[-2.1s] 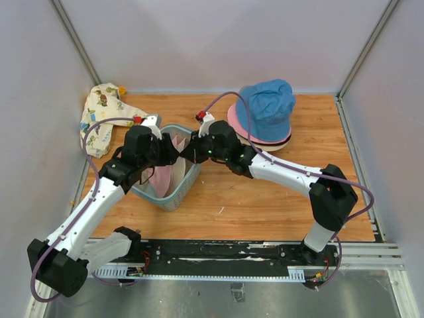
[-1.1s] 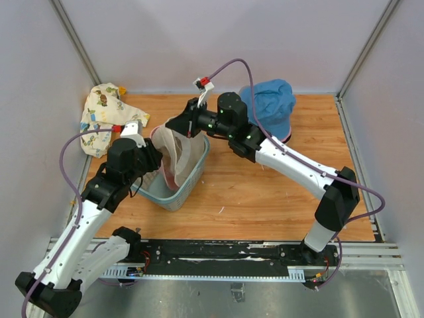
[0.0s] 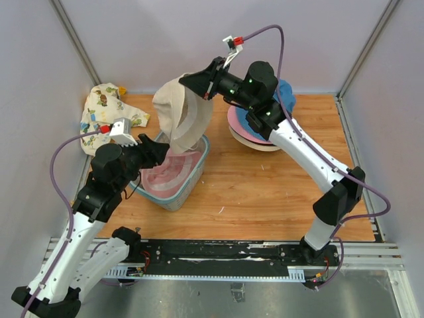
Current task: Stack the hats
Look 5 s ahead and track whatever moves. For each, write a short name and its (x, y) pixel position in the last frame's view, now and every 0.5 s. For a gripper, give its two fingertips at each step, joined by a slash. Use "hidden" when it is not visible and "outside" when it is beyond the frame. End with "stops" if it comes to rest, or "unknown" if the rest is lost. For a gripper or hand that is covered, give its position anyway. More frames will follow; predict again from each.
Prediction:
beige bucket hat: (182, 111) (214, 60) (242, 73) (246, 83) (255, 90) (262, 96) (267, 101) (270, 105) stops
robot's left gripper: (157, 145)/(168, 143) (180, 130)/(190, 128) (201, 121)/(210, 120) (221, 128)/(230, 128) (228, 130)/(237, 129) (226, 126)/(236, 125) (225, 124)/(235, 123) (223, 123)/(233, 121) (227, 116)/(238, 114) (229, 111)/(239, 108) (231, 108)/(239, 103)
robot's right gripper: (181, 79)/(182, 78) (228, 30)/(228, 30) (259, 54)/(259, 54) (274, 68)/(274, 68) (286, 85)/(286, 85) (293, 96)/(293, 96) (303, 104)/(303, 105) (305, 113)/(305, 113) (302, 118)/(302, 119) (297, 120)/(297, 121) (295, 119)/(295, 120)

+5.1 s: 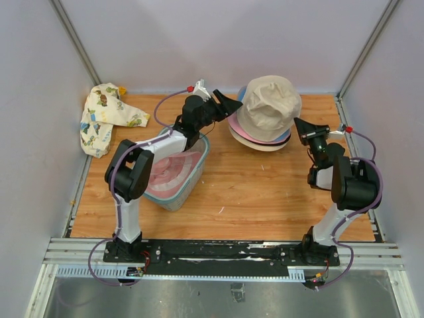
robot's left gripper: (234, 107)/(241, 103) (238, 107)/(244, 102) (234, 107)/(240, 102) (230, 102)/(235, 97) (231, 90)/(237, 85) (227, 93)/(233, 88) (229, 94)/(234, 89) (230, 96)/(235, 91) (235, 92)/(240, 87) stops
robot's right gripper: (296, 118)/(296, 118) (298, 110)/(298, 110) (299, 91)/(299, 92) (298, 90)/(298, 91) (301, 99)/(301, 100) (303, 101)/(303, 106) (305, 89)/(305, 95) (299, 85)/(299, 91) (294, 86)/(294, 88) (294, 91)/(294, 91) (299, 97)/(299, 97)

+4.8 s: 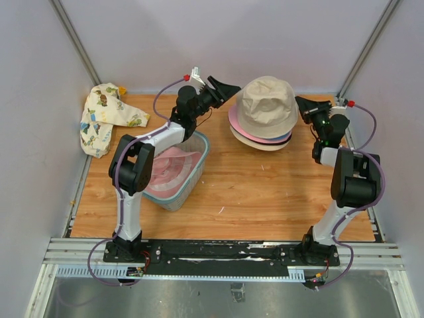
beige bucket hat: (267, 108) (267, 108) (267, 108) (267, 108) (267, 107) (267, 107) (266, 108) (265, 110) (261, 110) (256, 111) (252, 111)
blue bucket hat: (266, 110) (266, 110) (266, 110) (266, 110) (266, 110) (266, 110) (265, 111) (264, 111) (260, 113) (255, 115) (252, 116)
robot's left gripper: (234, 92)/(239, 87) (234, 95)/(240, 90) (235, 101)/(240, 96) (239, 102)/(243, 97) (241, 98)/(242, 96) (240, 98)/(240, 98) (238, 101)/(238, 101) (238, 101)/(238, 101) (237, 97)/(237, 97) (237, 94)/(237, 94) (234, 99)/(237, 98)
robot's right gripper: (297, 97)/(297, 98) (301, 97)/(301, 98) (298, 101)/(298, 101) (298, 101)/(298, 101) (297, 102)/(297, 102) (298, 100)/(298, 100) (297, 101)/(297, 101) (295, 108)/(295, 108) (284, 120)/(284, 120) (268, 134)/(268, 134) (258, 153)/(259, 153)

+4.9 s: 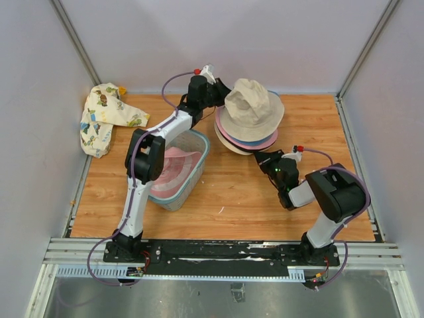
robot's left gripper: (236, 96)/(238, 95) (229, 103)/(234, 100) (222, 99)/(227, 95) (211, 99)/(218, 94) (212, 110)/(219, 104) (215, 113)/(222, 108) (217, 115)/(223, 109) (218, 114)/(224, 108) (214, 115)/(220, 110) (216, 117)/(223, 112) (220, 118)/(225, 113)
robot's right gripper: (255, 152)/(255, 152) (272, 145)/(277, 150) (295, 128)/(302, 136) (293, 102)/(296, 109) (286, 94)/(287, 101) (280, 99)/(280, 105) (280, 109)/(280, 109) (283, 112)/(283, 113) stops

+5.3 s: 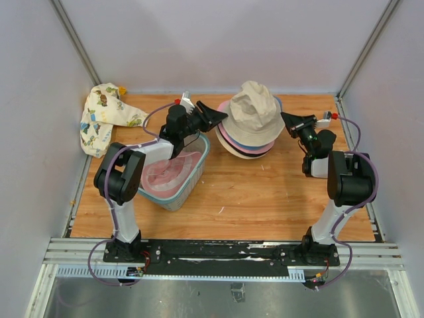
robot's right gripper: (281, 114)/(281, 114) (281, 116)/(281, 116) (283, 120)/(283, 120) (290, 122)/(291, 122) (292, 125)/(292, 125) (291, 148)/(291, 148) (298, 121)/(303, 127) (289, 115)/(292, 120) (285, 111)/(287, 116) (281, 113)/(281, 114) (283, 118)/(283, 118)

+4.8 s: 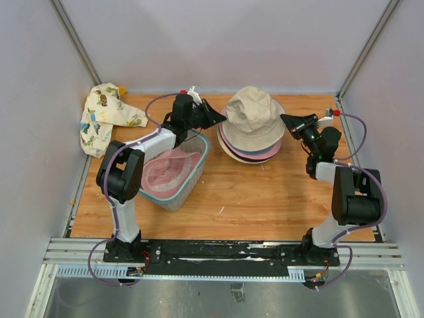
robot's right gripper: (281, 116)/(281, 116) (283, 118)/(283, 119) (284, 118)/(285, 121) (285, 119)/(285, 120) (287, 118)/(287, 118) (286, 122)/(286, 122) (285, 123)/(285, 123) (285, 137)/(285, 137) (290, 130)/(294, 134) (284, 132)/(288, 137) (279, 129)/(280, 132)

